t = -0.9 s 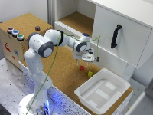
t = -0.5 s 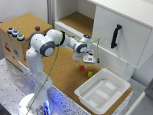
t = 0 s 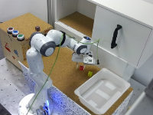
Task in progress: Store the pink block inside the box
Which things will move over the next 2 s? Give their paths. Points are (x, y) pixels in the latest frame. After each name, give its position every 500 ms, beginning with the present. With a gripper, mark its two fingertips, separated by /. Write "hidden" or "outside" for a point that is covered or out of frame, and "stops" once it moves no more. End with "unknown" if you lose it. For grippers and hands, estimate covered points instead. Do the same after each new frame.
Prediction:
pinkish-red block: (81, 68) (82, 67) (87, 70) (93, 74) (99, 77)
gripper: (86, 66)/(79, 65) (85, 65)/(82, 65) (89, 62)/(86, 61) (95, 64)/(92, 62) (101, 77)/(99, 75)

